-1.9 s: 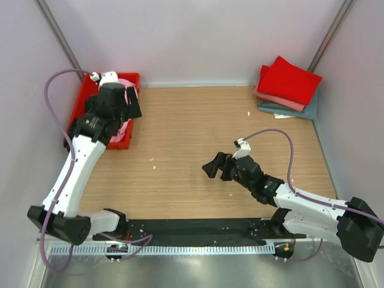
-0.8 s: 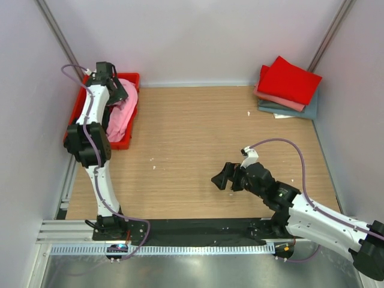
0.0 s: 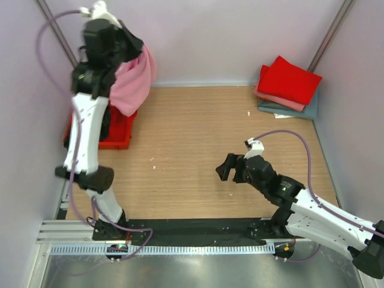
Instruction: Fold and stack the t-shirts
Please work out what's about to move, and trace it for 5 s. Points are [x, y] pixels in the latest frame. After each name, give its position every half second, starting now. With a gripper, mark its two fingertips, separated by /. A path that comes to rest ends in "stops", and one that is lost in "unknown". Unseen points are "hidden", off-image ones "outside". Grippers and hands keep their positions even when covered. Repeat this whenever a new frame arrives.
pink t-shirt: [131, 81] [211, 153] [230, 184] [234, 191] [240, 182] [218, 160] [209, 152] [208, 152] [203, 148] [199, 146] [199, 146]
robot's left gripper: [140, 41]/[140, 41] [127, 95]/[147, 85] [140, 155]/[159, 149] [167, 183]/[186, 180] [188, 169]/[188, 169] [164, 139]/[184, 137] [169, 173]/[186, 173] [192, 179]/[208, 181] [167, 170]/[186, 170] [159, 180]/[178, 181] [173, 183]/[191, 186]
robot's right gripper: [217, 169]/[235, 169] [239, 158]/[260, 162] [232, 157]/[253, 161] [227, 167]/[246, 170] [237, 162]/[237, 162] [236, 146]/[255, 154] [241, 159]/[259, 167] [241, 173]/[251, 178] [196, 178]/[202, 179] [221, 155]/[241, 161] [249, 158]/[268, 168]

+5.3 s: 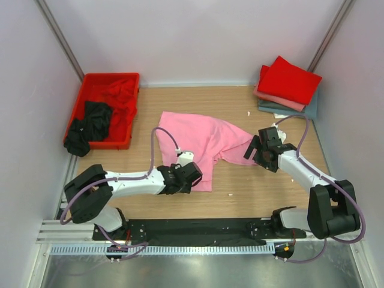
pink t-shirt: [199, 146] [199, 146] [199, 145] [206, 144] [221, 149] [220, 158] [210, 155] [214, 166] [214, 166] [213, 163] [209, 154]
robot's left gripper: [177, 184]/[187, 186] [179, 180]/[179, 180] [176, 176]/[176, 176] [161, 142]/[161, 142] [127, 111]/[127, 111] [133, 87]/[133, 87] [152, 108]/[165, 109] [142, 108]/[164, 107] [156, 152]/[174, 150] [165, 131]/[181, 128] [158, 115]/[174, 112]
robot's right gripper: [247, 158]/[265, 167] [250, 161]/[263, 168] [253, 161]/[254, 161] [266, 122]/[266, 122] [334, 112]/[334, 112] [330, 78]/[330, 78] [254, 104]/[274, 105] [244, 105]/[267, 109] [229, 136]/[248, 138] [221, 125]/[239, 126] [215, 114]/[232, 114]

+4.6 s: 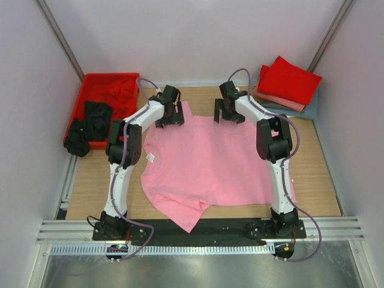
pink t-shirt: [212, 162] [208, 151] [208, 151] [208, 151] [208, 151] [208, 151] [208, 151] [208, 151] [208, 151] [208, 151] [209, 147]
robot's left gripper: [164, 127]/[180, 124] [156, 115]/[173, 112] [152, 159]/[171, 157] [160, 203]/[176, 199] [173, 215]/[185, 213] [176, 213]/[176, 213] [157, 207]/[157, 207] [155, 206]/[155, 206] [154, 205]/[154, 205] [151, 202]/[151, 202] [154, 185]/[154, 185]
robot's right gripper: [219, 122]/[237, 123] [215, 114]/[232, 114] [225, 114]/[245, 115] [245, 144]/[266, 150] [248, 146]/[269, 152] [251, 148]/[272, 154] [265, 153]/[281, 168] [274, 178]/[280, 197] [275, 178]/[279, 191] [280, 184]/[280, 184] [279, 177]/[279, 177]

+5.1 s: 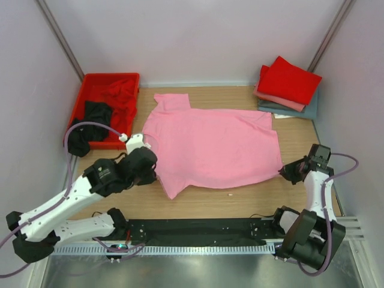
pink t-shirt: [209, 146] [209, 140] [209, 138] [210, 136] [211, 136] [211, 136] [211, 137] [210, 140] [210, 144] stops
robot's left gripper: [154, 174]/[154, 174] [157, 143]/[157, 143] [157, 134]/[157, 134] [158, 126]/[158, 126] [155, 118]/[161, 117] [141, 132]/[157, 128] [151, 162]/[163, 157] [149, 172]/[160, 167] [134, 161]/[149, 156] [124, 162]/[140, 157] [122, 162]/[138, 157]
robot's right gripper: [280, 172]/[280, 172] [276, 155]/[276, 155] [276, 153]/[276, 153] [277, 149]/[277, 149] [273, 133]/[284, 149] [264, 130]/[280, 143] [250, 151]/[267, 160] [250, 155]/[266, 166] [242, 154]/[260, 163] [176, 149]/[184, 146] [169, 152]/[177, 147]

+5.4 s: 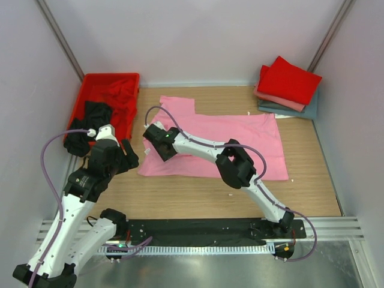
robot's left gripper: [122, 161]/[137, 156] [122, 161]/[137, 157] [122, 162]/[137, 157] [123, 162]/[137, 157] [133, 159]/[147, 154] [161, 90]/[172, 85] [157, 96]/[166, 90] [164, 97]/[168, 94] [168, 96]/[168, 96] [167, 91]/[167, 91] [172, 113]/[172, 113]
robot's right gripper: [168, 157]/[174, 152] [173, 153]/[173, 153] [179, 145]/[179, 145] [185, 135]/[199, 126] [212, 123]/[231, 119] [225, 155]/[243, 156] [235, 160]/[253, 160] [234, 163]/[253, 163] [234, 163]/[253, 164] [234, 135]/[255, 140] [263, 116]/[276, 121]

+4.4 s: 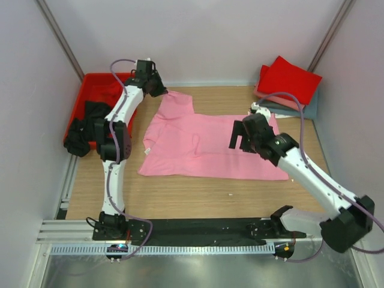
pink t-shirt: [210, 143] [211, 145] [212, 147] [213, 148] [213, 148] [213, 148] [214, 146] [214, 150] [214, 152] stops
robot's left gripper: [168, 92]/[168, 92] [172, 110]/[172, 110] [170, 114]/[170, 114] [168, 115]/[168, 115] [166, 114]/[166, 114] [163, 112]/[163, 112] [157, 109]/[158, 109] [154, 119]/[154, 119] [153, 136]/[153, 136] [150, 135]/[150, 135] [145, 142]/[147, 142]
robot's right gripper: [232, 143]/[254, 146] [259, 116]/[274, 121] [274, 116]/[282, 120] [268, 116]/[276, 120] [271, 117]/[271, 117] [268, 119]/[268, 119] [277, 115]/[277, 115] [277, 120]/[277, 120] [279, 129]/[279, 129] [280, 136]/[281, 136] [278, 142]/[287, 147]

